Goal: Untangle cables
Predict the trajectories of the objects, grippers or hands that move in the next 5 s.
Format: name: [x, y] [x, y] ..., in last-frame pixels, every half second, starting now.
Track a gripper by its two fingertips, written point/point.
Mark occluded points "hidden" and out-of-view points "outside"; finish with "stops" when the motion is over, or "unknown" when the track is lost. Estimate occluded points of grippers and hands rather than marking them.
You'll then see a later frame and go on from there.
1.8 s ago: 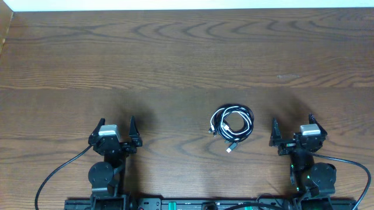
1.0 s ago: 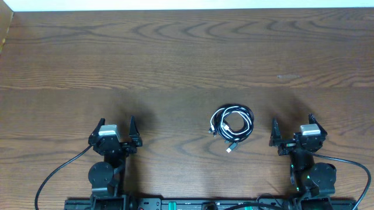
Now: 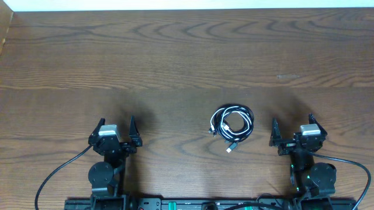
white cable: [231, 121] [231, 121] [231, 121] [231, 121] [231, 121] [231, 121] [231, 121] [231, 121] [231, 121] [231, 121] [219, 103]
black cable with large plug: [233, 125] [233, 125] [233, 125] [233, 125] [233, 125] [233, 125] [233, 125] [233, 125] [233, 125] [233, 124] [222, 106]
black cable with small plugs: [233, 122] [233, 122] [233, 122] [233, 122] [233, 122] [233, 122] [233, 122] [233, 122] [233, 122] [233, 122] [222, 103]
robot's left gripper: [105, 119]/[133, 117] [105, 119]/[133, 117] [105, 119]/[132, 118] [104, 116]/[131, 114] [104, 121]/[132, 116] [107, 120]/[134, 112] [130, 105]/[157, 104] [163, 109]/[188, 114] stops
robot's right gripper: [274, 119]/[307, 116] [274, 119]/[307, 116] [276, 118]/[309, 116] [278, 113]/[312, 110] [273, 100]/[306, 95] [263, 98]/[294, 89] [254, 110]/[281, 101] [248, 113]/[268, 110] [246, 118]/[260, 117] [245, 117]/[252, 117] [233, 101]/[233, 101]

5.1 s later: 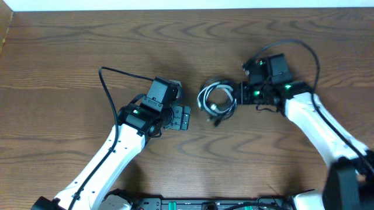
white cable: [216, 99] [221, 104] [225, 110] [223, 114] [227, 113] [231, 111] [231, 111] [228, 112] [211, 106] [192, 106] [207, 111]
black cable with large plug: [219, 101] [227, 104] [232, 105] [229, 107] [232, 107] [234, 105] [234, 105] [231, 104] [216, 95] [202, 97] [219, 107]
black cable with small plugs: [219, 98] [227, 99] [232, 99] [228, 101] [230, 100] [233, 99] [233, 99] [230, 98] [218, 90] [203, 101] [219, 114]
robot's left gripper: [163, 110]/[188, 116] [164, 109]/[188, 114] [164, 108]/[189, 113] [166, 103]/[191, 109] [172, 89]/[196, 94] [196, 96]/[216, 102] [209, 106]/[224, 112] [220, 112]/[221, 112] [206, 80]/[207, 80] [211, 65]/[212, 66] [227, 72]/[228, 73]
robot's right gripper: [235, 92]/[235, 92] [234, 100]/[234, 100] [235, 100]/[235, 100] [228, 102]/[231, 101] [249, 100]/[269, 100] [265, 104]/[288, 108] [268, 104]/[291, 108] [268, 104]/[291, 109] [256, 99]/[280, 102] [243, 91]/[267, 91] [231, 89]/[252, 86]

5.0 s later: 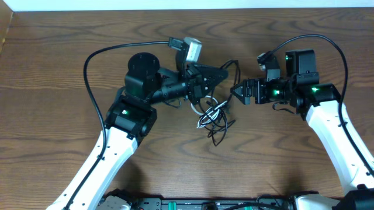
white cable: [207, 111] [221, 103] [227, 94] [228, 105] [242, 109] [246, 109] [246, 109] [247, 109] [246, 109] [237, 107] [186, 86]
black cable with large plug: [219, 107] [230, 101] [234, 92] [249, 98] [260, 95] [262, 94] [262, 94] [262, 94] [262, 94] [258, 93] [240, 90]
black cable with small plugs: [219, 114] [230, 107] [234, 99] [248, 100] [259, 97] [261, 96] [261, 96] [261, 96] [261, 96] [257, 96] [238, 96]
robot's left gripper: [227, 72]/[228, 73] [231, 76]/[232, 76] [206, 93]/[211, 95] [196, 88]/[208, 93] [190, 86]/[206, 91] [213, 87]/[229, 92] [231, 99]/[248, 104] [242, 97]/[261, 104] [240, 100]/[256, 103] [233, 100]/[234, 100] [175, 73]/[176, 73]
robot's right gripper: [231, 89]/[252, 86] [244, 74]/[244, 74] [261, 56]/[261, 56] [274, 53]/[274, 53] [283, 62]/[283, 62] [282, 63]/[282, 63] [282, 64]/[282, 64] [282, 64]/[282, 64] [282, 64]/[282, 64] [282, 65]/[282, 65] [292, 70]/[292, 70]

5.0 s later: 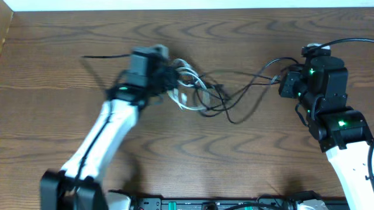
white cable: [186, 86] [161, 86] [155, 93] [155, 96] [160, 83] [172, 92] [183, 100] [193, 108] [204, 116] [206, 119] [206, 120]
black cable with large plug: [240, 90] [240, 93] [240, 99] [255, 103] [264, 98] [254, 103] [253, 106] [253, 107] [253, 109] stops
black cable with small plugs: [238, 96] [232, 100] [231, 104] [243, 105] [248, 99] [240, 107] [241, 111] [243, 114] [246, 117] [249, 119] [252, 120]
robot's left gripper: [175, 73]/[176, 73] [140, 70]/[141, 70] [156, 88]/[157, 88] [137, 89]/[138, 89] [143, 76]/[144, 76] [174, 77]/[175, 77] [195, 87]/[196, 87] [205, 95]/[206, 95] [228, 112]/[229, 112] [224, 108]/[226, 109] [211, 89]/[212, 89]
robot's right gripper: [292, 70]/[292, 70] [313, 78]/[313, 78] [298, 84]/[298, 84] [338, 96]/[338, 96] [345, 93]/[345, 93] [317, 77]/[317, 77] [278, 75]/[298, 77] [285, 96]/[311, 101] [299, 91]/[332, 100] [294, 82]/[327, 88] [324, 103]/[356, 121]

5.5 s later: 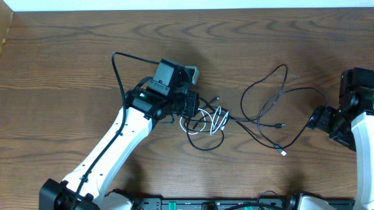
white cable: [207, 121] [207, 121] [207, 121] [207, 121] [207, 121] [206, 121] [205, 121] [214, 113] [224, 109] [227, 109] [228, 109]
robot's left gripper: [197, 103]/[199, 104] [196, 107]/[197, 108] [191, 110]/[192, 110] [182, 112]/[186, 113] [182, 112]/[185, 113] [182, 112]/[185, 113] [182, 112]/[185, 113] [182, 112]/[185, 113] [193, 101]/[197, 102] [224, 110]/[231, 111] [235, 112]/[242, 112]
robot's right gripper: [315, 127]/[348, 144] [320, 109]/[357, 124] [302, 85]/[335, 93] [250, 101]/[273, 101] [228, 111]/[243, 114] [221, 116]/[230, 120] [221, 118]/[226, 120] [226, 99]/[226, 99] [253, 79]/[253, 79] [258, 83]/[258, 83] [259, 84]/[259, 84]

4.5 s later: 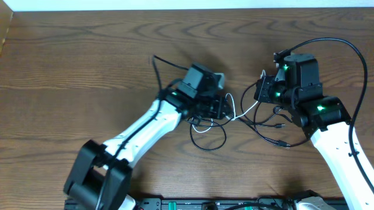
white cable: [227, 109] [228, 109] [236, 100] [236, 88] [237, 76] [254, 101] [270, 125] [270, 125] [270, 125] [270, 125] [257, 107]
black cable with large plug: [252, 109] [252, 109] [255, 107] [252, 102] [250, 97] [254, 104] [258, 110] stops
black cable with small plugs: [257, 122] [257, 122] [261, 120] [263, 116] [264, 113] [264, 116] stops
robot's left gripper: [224, 110]/[231, 111] [235, 112]/[242, 112] [248, 81]/[248, 81] [213, 48]/[213, 47] [188, 43]/[188, 42] [182, 49]/[182, 49] [191, 56]/[191, 55] [184, 67]/[184, 66] [188, 113]/[189, 113] [194, 121]/[195, 121] [194, 121]/[195, 121]
robot's right gripper: [258, 83]/[258, 83] [259, 84]/[259, 84] [270, 90]/[270, 90] [279, 95]/[279, 95] [313, 99]/[313, 99] [327, 104]/[327, 104] [302, 90]/[317, 97] [289, 81]/[303, 86] [255, 115]/[273, 112] [256, 128]/[262, 127] [241, 87]/[241, 87]

